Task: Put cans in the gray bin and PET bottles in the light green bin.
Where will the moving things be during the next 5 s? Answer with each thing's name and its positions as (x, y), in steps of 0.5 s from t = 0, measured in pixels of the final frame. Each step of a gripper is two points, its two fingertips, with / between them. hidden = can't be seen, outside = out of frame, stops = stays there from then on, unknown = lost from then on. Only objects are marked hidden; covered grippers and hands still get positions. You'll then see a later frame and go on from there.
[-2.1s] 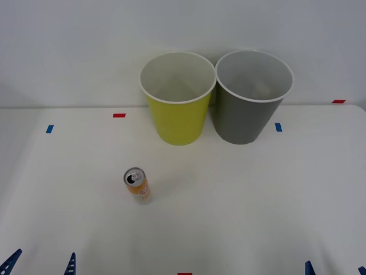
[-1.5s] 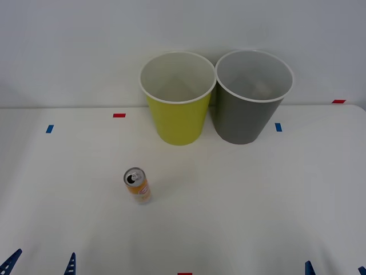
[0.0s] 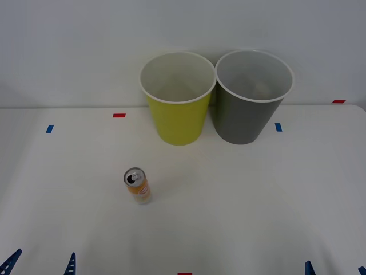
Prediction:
robot's left gripper: (72, 256)/(23, 252) (72, 256)/(23, 252) (74, 264)/(26, 259) (78, 260)/(33, 246) (96, 252)/(59, 228) (107, 239)/(75, 213) (125, 223)/(97, 196) (137, 209)/(110, 183) (148, 203)/(121, 177) (153, 196)/(128, 170) (159, 195)/(133, 169)

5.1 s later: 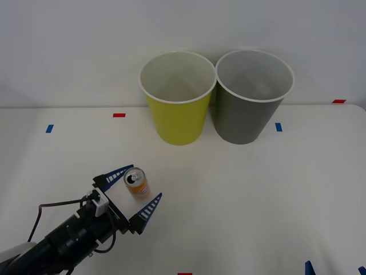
orange drink can: (137, 186) (137, 186) (137, 186) (141, 183) (145, 181) (145, 173) (136, 150) (125, 115) (134, 75) (166, 42) (202, 15)
robot's left gripper: (159, 195)/(134, 168) (160, 193)/(134, 167) (160, 190)/(135, 166) (150, 181)/(145, 176) (151, 179)/(150, 178) (156, 166)/(156, 165) (148, 140)/(147, 139) (134, 113)/(133, 112) (142, 61)/(141, 60) (176, 17)/(175, 17) outside

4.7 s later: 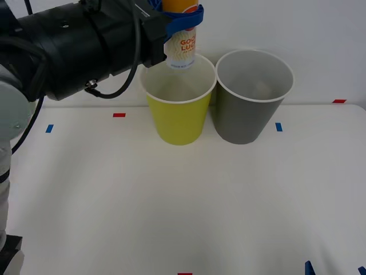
orange drink can: (181, 26) (220, 6) (243, 2) (259, 5) (266, 9) (276, 12) (276, 17) (261, 70) (256, 95) hidden hidden
robot's left gripper: (195, 5)/(194, 4) outside outside outside outside outside outside (303, 3)/outside (310, 5)/outside outside (262, 9)/outside

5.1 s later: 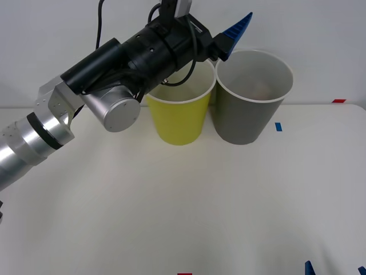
robot's left gripper: (247, 17)/outside (199, 45)/(164, 14) (168, 69)/(132, 42) (143, 104)/(106, 78) (123, 138)/(83, 118) (107, 169)/(65, 153) (91, 201)/(44, 187) (74, 230)/(22, 222) (73, 249)/(21, 243) (71, 257)/(17, 252) (70, 257)/(17, 251)

